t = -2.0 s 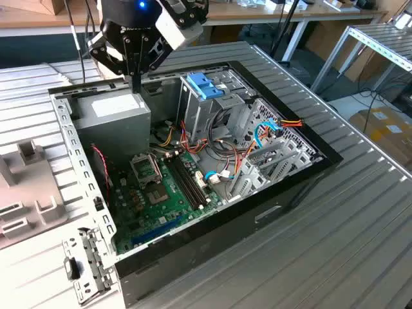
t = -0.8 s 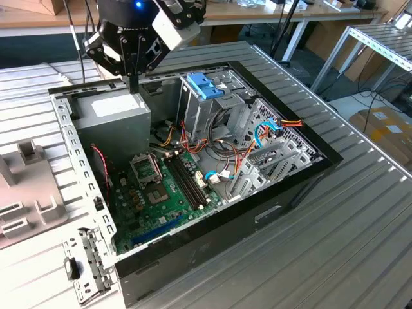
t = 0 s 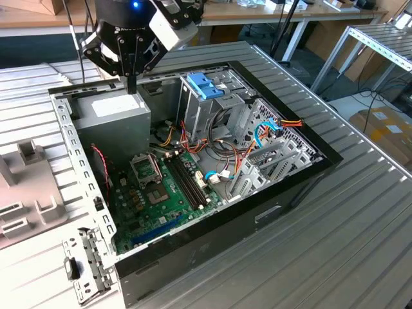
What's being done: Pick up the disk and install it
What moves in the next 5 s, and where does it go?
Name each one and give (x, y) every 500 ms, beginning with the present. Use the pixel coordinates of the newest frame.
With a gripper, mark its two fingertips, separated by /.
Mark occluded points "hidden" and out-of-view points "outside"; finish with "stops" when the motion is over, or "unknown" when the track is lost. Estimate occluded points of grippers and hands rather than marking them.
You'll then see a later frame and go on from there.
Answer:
gripper: (133, 95)/(133, 95) (132, 95)/(132, 96) (131, 96)/(131, 96) (130, 96)/(130, 96) (130, 96)/(129, 96) (129, 96)/(129, 96) (128, 97)/(127, 97) (127, 97)/(127, 97) (126, 97)/(126, 97) stops

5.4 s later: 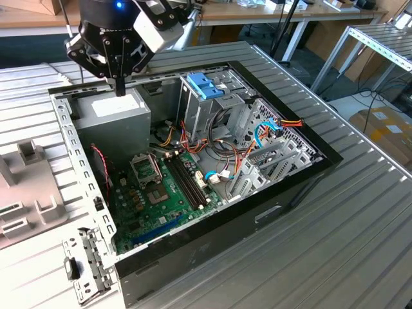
gripper: (122, 98)/(122, 98) (121, 98)/(120, 98) (119, 99)/(119, 99) (118, 99)/(117, 99) (116, 99)/(116, 99) (114, 100)/(114, 100) (113, 100)/(113, 100) (112, 100)/(112, 100) (110, 101)/(109, 101) (108, 101)/(108, 101) (105, 102)/(105, 102)

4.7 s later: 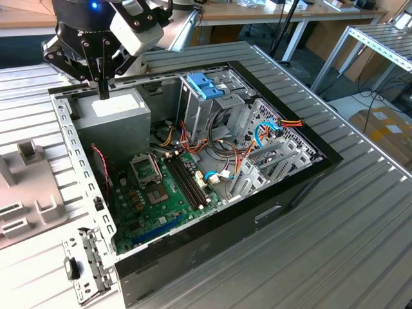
gripper: (107, 101)/(107, 102) (104, 102)/(103, 102) (101, 103)/(101, 103) (99, 103)/(99, 103) (97, 104)/(96, 104) (94, 105)/(94, 105) (92, 105)/(91, 105) (89, 106)/(89, 106) (87, 106)/(86, 106) (84, 107)/(83, 107) (81, 108)/(80, 108)

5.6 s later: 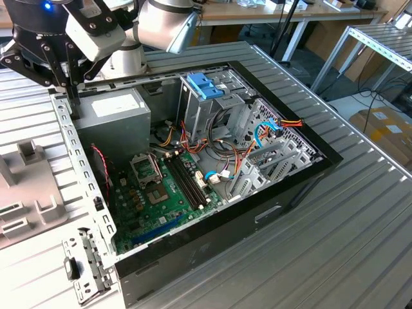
gripper: (78, 108)/(77, 108) (71, 110)/(71, 110) (68, 111)/(67, 111) (64, 111)/(64, 112) (61, 112)/(60, 112) (57, 113)/(57, 113) (53, 114)/(52, 114) (50, 115)/(50, 115) (47, 116)/(46, 116) (43, 117)/(42, 117) (40, 117)/(39, 117)

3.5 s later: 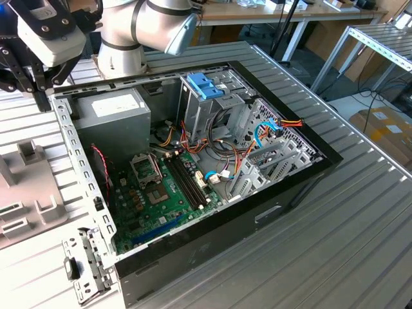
gripper: (50, 115)/(50, 115) (47, 116)/(46, 116) (43, 117)/(42, 117) (40, 117)/(39, 117) (37, 118)/(36, 118) (32, 119)/(32, 119) (28, 120)/(28, 120) (23, 121)/(22, 121) (19, 122)/(18, 122) (15, 123)/(14, 123) (11, 124)/(10, 124)

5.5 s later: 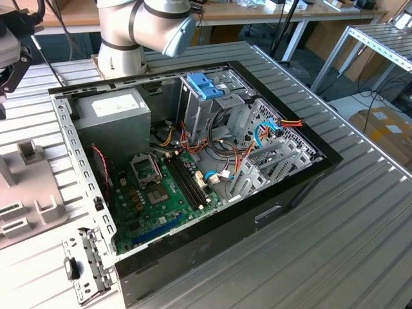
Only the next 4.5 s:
gripper: (7, 125)/(6, 125) (2, 126)/(1, 126) outside outside outside outside outside outside outside outside

